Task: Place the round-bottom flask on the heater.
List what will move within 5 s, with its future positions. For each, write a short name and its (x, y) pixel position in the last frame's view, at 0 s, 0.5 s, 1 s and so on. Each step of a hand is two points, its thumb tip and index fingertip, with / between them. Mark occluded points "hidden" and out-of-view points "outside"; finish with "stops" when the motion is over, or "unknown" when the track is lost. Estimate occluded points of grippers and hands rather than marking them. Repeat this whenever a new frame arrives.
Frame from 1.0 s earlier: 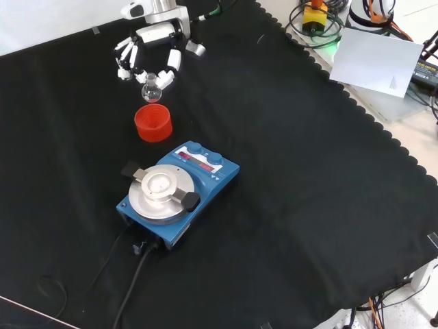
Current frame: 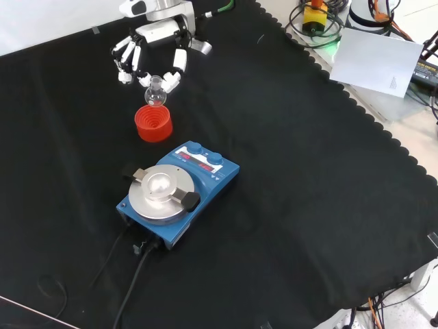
round-bottom glass flask: (155, 93) (151, 102) (156, 117) (165, 135) (163, 146) (160, 156) (160, 163) (160, 171) (159, 175) stops
robot hand: (164, 87)/(148, 83) (160, 96)/(143, 92) (165, 110)/(148, 108) (174, 126)/(157, 126) (172, 137)/(154, 138) (169, 147)/(151, 148) (169, 153)/(151, 155) (170, 160)/(151, 162) (168, 164)/(149, 167) (167, 164)/(149, 168) (166, 167)/(147, 171)

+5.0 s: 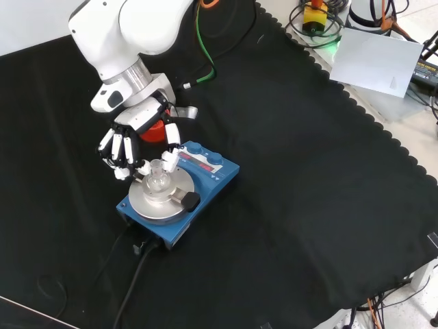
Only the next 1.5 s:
robot hand: (166, 167)/(147, 171) (163, 171)/(138, 180) (173, 160)/(133, 170) (183, 148)/(127, 159)

